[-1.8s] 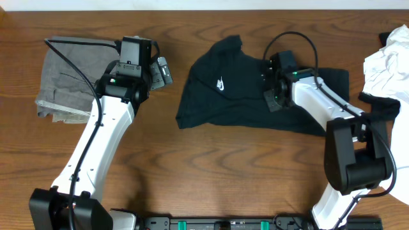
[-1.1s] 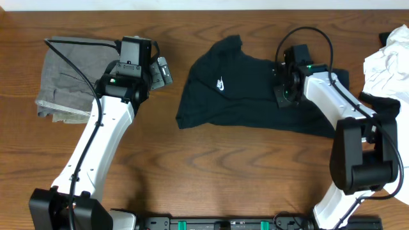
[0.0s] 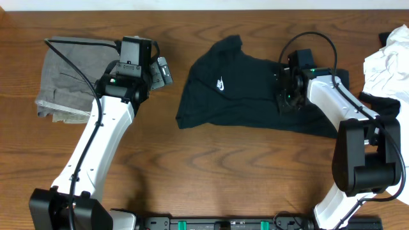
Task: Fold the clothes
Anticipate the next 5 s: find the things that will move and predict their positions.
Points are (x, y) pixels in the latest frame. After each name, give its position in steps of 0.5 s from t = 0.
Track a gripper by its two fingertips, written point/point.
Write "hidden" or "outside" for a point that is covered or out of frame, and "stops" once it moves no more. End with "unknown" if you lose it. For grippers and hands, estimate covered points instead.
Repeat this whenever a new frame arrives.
robot's left gripper: (129, 77)/(160, 69) (129, 77)/(160, 69) (129, 77)/(160, 69) (129, 77)/(160, 69) (129, 69)/(161, 61) (153, 42)/(177, 40) (205, 37)/(216, 42) (199, 44)/(210, 49) (203, 41)/(215, 48) (203, 45)/(215, 52) (186, 46)/(198, 50)
robot's right gripper: (285, 106)/(285, 106) (282, 111)/(282, 111) (287, 109)/(287, 109) (292, 102)/(293, 102) (304, 80)/(309, 80) (329, 57)/(344, 60) stops

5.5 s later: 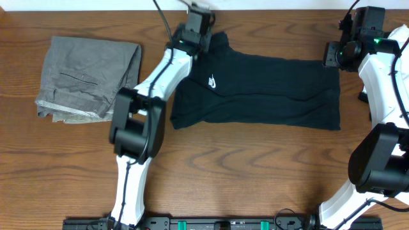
dark T-shirt with white logo: (251, 89) (250, 89) (248, 87) (247, 85) (243, 82) (242, 80) (242, 80) (242, 80) (242, 80) (236, 78) (236, 77)
robot's left gripper: (185, 26)/(199, 30) (199, 26)/(212, 31) (200, 34)/(212, 40) (194, 36)/(206, 41) (178, 34)/(191, 36) (181, 28)/(194, 30) (186, 23)/(199, 25) (183, 32)/(194, 33) (184, 34)/(185, 34) (165, 33)/(172, 34) (154, 15)/(167, 16)
robot's right gripper: (326, 55)/(343, 58) (326, 55)/(343, 58) (326, 55)/(343, 58) (325, 58)/(343, 60) (326, 62)/(332, 62) (318, 47)/(319, 47) (319, 52)/(319, 52) (319, 53)/(319, 53) (319, 54)/(319, 54) (323, 56)/(324, 56) (320, 54)/(322, 54)

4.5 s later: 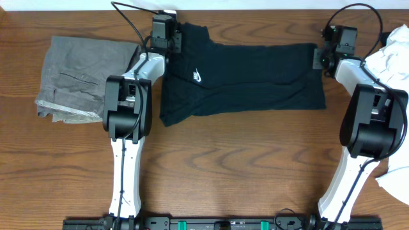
dark T-shirt with white logo: (236, 77) (236, 77) (238, 77) (243, 76) stops
robot's left gripper: (164, 32)/(172, 34) (155, 14)/(165, 15) (167, 43)/(172, 43) (167, 44)/(171, 44) (179, 42)/(180, 42) (184, 52)/(184, 52) (175, 54)/(176, 54) (163, 32)/(170, 32) (160, 54)/(160, 54) (172, 90)/(172, 90) (173, 103)/(174, 102)
robot's right gripper: (324, 56)/(325, 56) (319, 52)/(319, 52) (307, 53)/(307, 53) (317, 55)/(317, 55) (321, 56)/(321, 56) (321, 56)/(321, 56) (321, 56)/(321, 56) (317, 58)/(334, 57) (326, 67)/(326, 67) (314, 98)/(314, 98) (314, 104)/(314, 104)

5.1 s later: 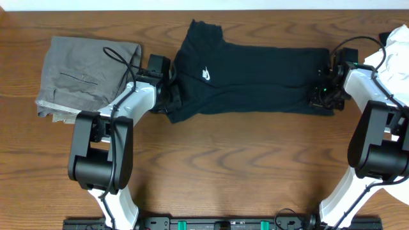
dark T-shirt with white logo: (245, 78) (244, 98) (243, 119) stops
robot's left gripper: (173, 106)/(173, 106) (166, 141)/(166, 140) (158, 153)/(158, 153) (146, 105)/(166, 102) (163, 56)/(184, 56) (171, 63)/(190, 62) (171, 62)/(190, 62) (174, 58)/(193, 60) (179, 67)/(195, 70) (180, 68)/(187, 69) (183, 69)/(183, 69)
robot's right gripper: (315, 108)/(315, 108) (320, 132)/(320, 132) (319, 144)/(320, 144) (314, 106)/(330, 112) (323, 72)/(341, 77) (316, 79)/(331, 83) (319, 82)/(320, 82) stops

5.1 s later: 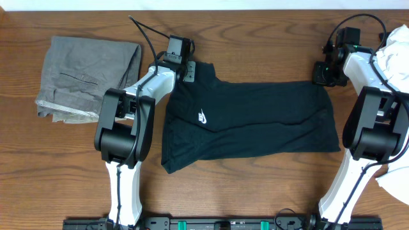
dark T-shirt with white logo: (243, 119) (243, 119) (245, 121) (246, 124) (245, 126) (246, 127) (246, 129) (243, 134) (241, 137) stops
robot's left gripper: (183, 69)/(183, 69) (181, 72)/(181, 72) (175, 71)/(176, 71) (169, 81)/(170, 81) (167, 88)/(167, 88) (171, 87)/(172, 88) (170, 100)/(170, 100) (165, 114)/(166, 114) (162, 132)/(163, 132) (163, 135)/(163, 135) (161, 138)/(164, 138)
robot's right gripper: (320, 82)/(320, 82) (320, 81)/(320, 81) (318, 83)/(318, 83) (319, 86)/(319, 86) (324, 94)/(324, 94) (335, 88)/(335, 88) (337, 100)/(337, 100) (335, 122)/(335, 122) (334, 125)/(334, 125) (334, 126)/(334, 126) (332, 128)/(332, 128)

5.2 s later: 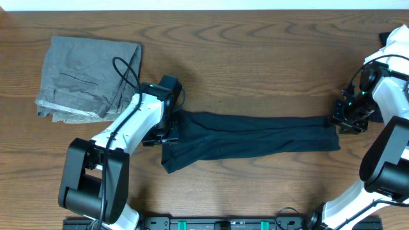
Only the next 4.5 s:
dark T-shirt with white logo: (241, 137) (241, 137) (241, 137) (241, 137) (241, 132) (243, 113) (242, 110) stops
robot's left gripper: (153, 144)/(169, 144) (162, 113)/(175, 113) (171, 136)/(181, 136) (172, 140)/(182, 140) (174, 135)/(184, 135) (176, 105)/(185, 104) (174, 86)/(188, 85) (142, 48)/(162, 44) (128, 57)/(160, 49) (128, 57)/(160, 49)
robot's right gripper: (327, 126)/(339, 132) (329, 99)/(333, 101) (310, 121)/(310, 121) (307, 126)/(307, 126) (307, 121)/(307, 121) (311, 101)/(312, 102) (307, 88)/(312, 89) (260, 67)/(260, 67) (233, 93)/(233, 93) (233, 109)/(233, 109)

